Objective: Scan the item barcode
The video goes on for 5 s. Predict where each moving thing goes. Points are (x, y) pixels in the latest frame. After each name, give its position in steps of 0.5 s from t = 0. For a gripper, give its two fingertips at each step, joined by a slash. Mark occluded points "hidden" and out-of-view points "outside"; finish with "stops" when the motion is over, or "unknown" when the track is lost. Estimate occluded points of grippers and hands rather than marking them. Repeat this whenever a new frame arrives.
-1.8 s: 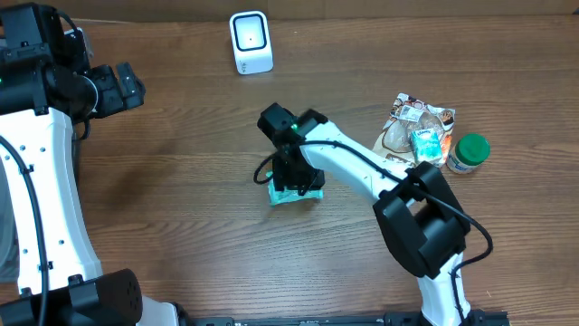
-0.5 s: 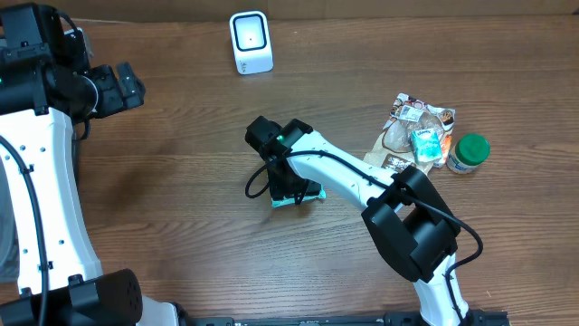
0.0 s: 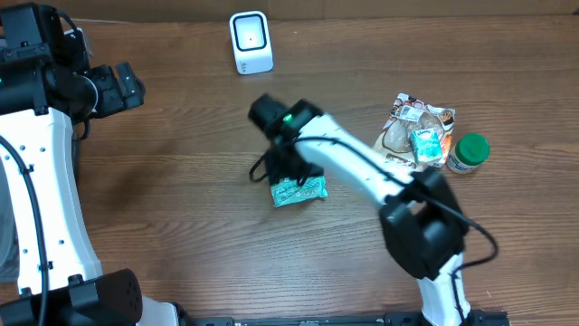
teal wipes packet: (299, 187) (298, 186) (297, 183) (296, 171) (294, 159) (305, 139) (317, 115) (297, 81) (261, 16) (257, 22) (261, 20)
robot's right gripper: (280, 181)/(307, 175) (328, 152)/(349, 153) (309, 180)/(324, 182) (307, 177)/(313, 178) (301, 174)/(301, 174) (334, 115)/(334, 115) (346, 124)/(346, 124) (311, 70)/(311, 70) (267, 7)/(267, 7) (261, 24)/(261, 24) (263, 24)/(263, 24)

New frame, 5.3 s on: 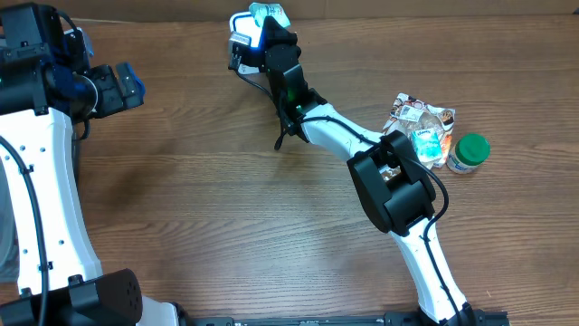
teal wipes packet: (270, 18) (257, 22) (302, 49) (347, 76) (378, 138) (362, 167) (346, 177) stops
robot's right gripper: (269, 21)/(270, 21) (258, 26)/(258, 26) (265, 28)/(265, 28) (353, 66)/(353, 66) (384, 137)/(384, 137) (397, 158)/(407, 160) (401, 146)/(423, 151) (412, 149)/(467, 156) (434, 170)/(494, 176) (442, 130)/(507, 127) (421, 140)/(479, 130)

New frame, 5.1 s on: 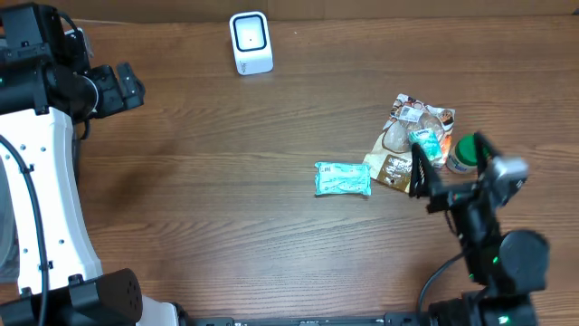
robot's left gripper: (83, 111)/(135, 92) (83, 111)/(135, 92) (83, 111)/(135, 92) (83, 111)/(135, 92) (84, 111)/(136, 92) (79, 124)/(140, 107) (91, 149)/(151, 137) (133, 173)/(188, 174) (148, 188)/(199, 192) stops
robot's right gripper: (415, 153)/(471, 142) (402, 184)/(451, 174) (394, 192)/(441, 183) stops

